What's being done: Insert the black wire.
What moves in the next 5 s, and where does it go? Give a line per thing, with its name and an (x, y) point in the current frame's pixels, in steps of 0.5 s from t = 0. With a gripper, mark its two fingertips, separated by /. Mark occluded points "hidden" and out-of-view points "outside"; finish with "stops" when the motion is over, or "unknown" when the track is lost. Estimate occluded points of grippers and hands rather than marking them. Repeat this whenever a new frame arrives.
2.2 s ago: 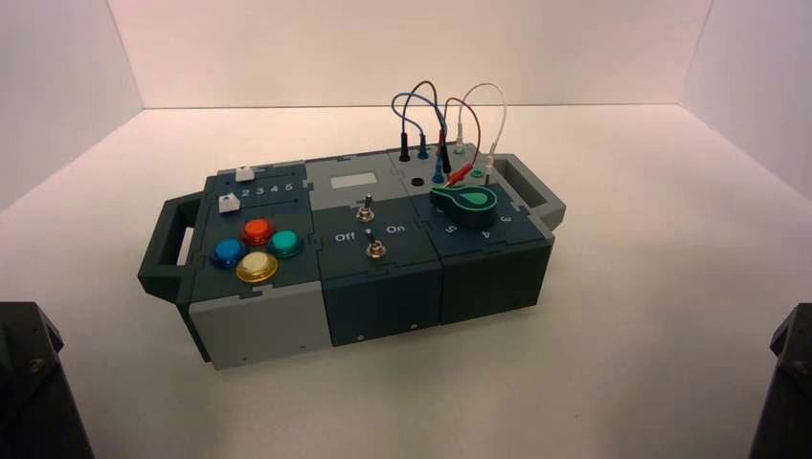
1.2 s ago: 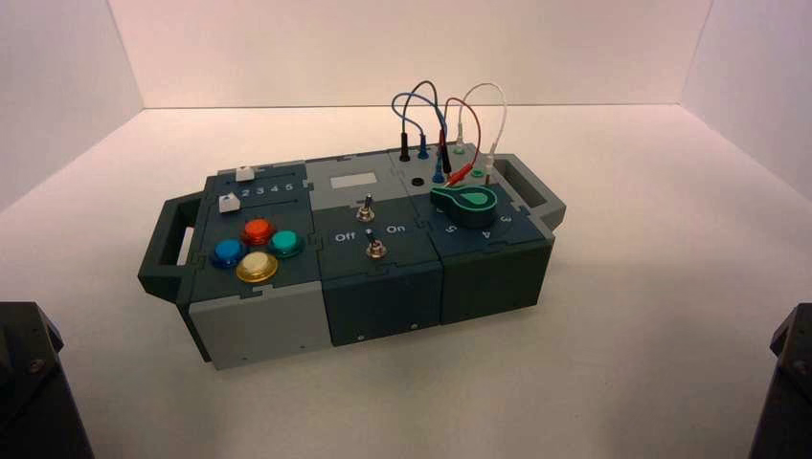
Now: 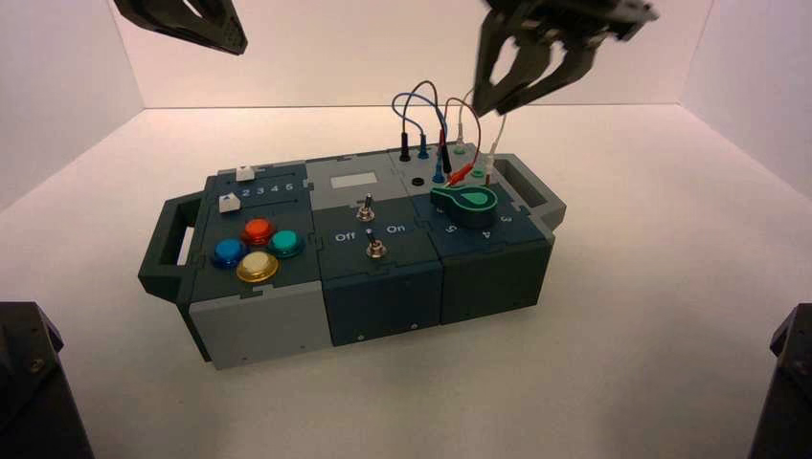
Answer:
robot's left gripper: (229, 38)/(229, 38) (233, 46)/(233, 46) (236, 47)/(236, 47) (238, 43)/(238, 43) (237, 43)/(237, 43) (238, 42)/(238, 42) (238, 41)/(238, 41) (240, 39)/(240, 39) (243, 43)/(243, 43) (246, 51)/(246, 51) (245, 52)/(245, 52)
robot's right gripper: (465, 99)/(524, 97) (417, 127)/(486, 119) (410, 134)/(477, 122) (409, 148)/(473, 132) (417, 159)/(471, 144) (420, 158)/(471, 145) (432, 154)/(455, 148) (441, 150)/(450, 147) (438, 129)/(447, 127) (426, 115)/(436, 113) (410, 129)/(419, 127)

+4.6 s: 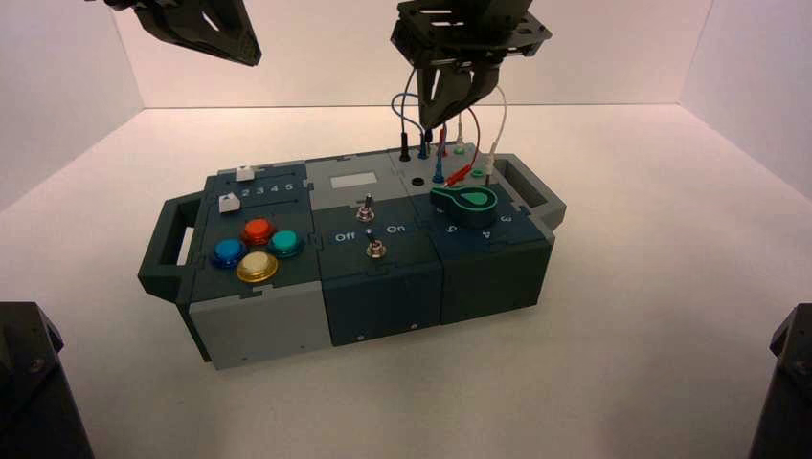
black wire: (416, 113) (412, 120) (410, 125) (410, 127) (410, 127) (410, 127) (410, 124) (411, 125) (411, 129) stops
robot's right gripper: (424, 116)/(433, 114) (409, 130)/(418, 128) (409, 142)/(418, 140) (407, 144)/(416, 142) (407, 144)/(416, 142) (408, 144)/(417, 142) (408, 134)/(417, 132) (409, 140)/(418, 137) (409, 145)/(418, 143) (412, 152)/(421, 150) (414, 160)/(423, 157)

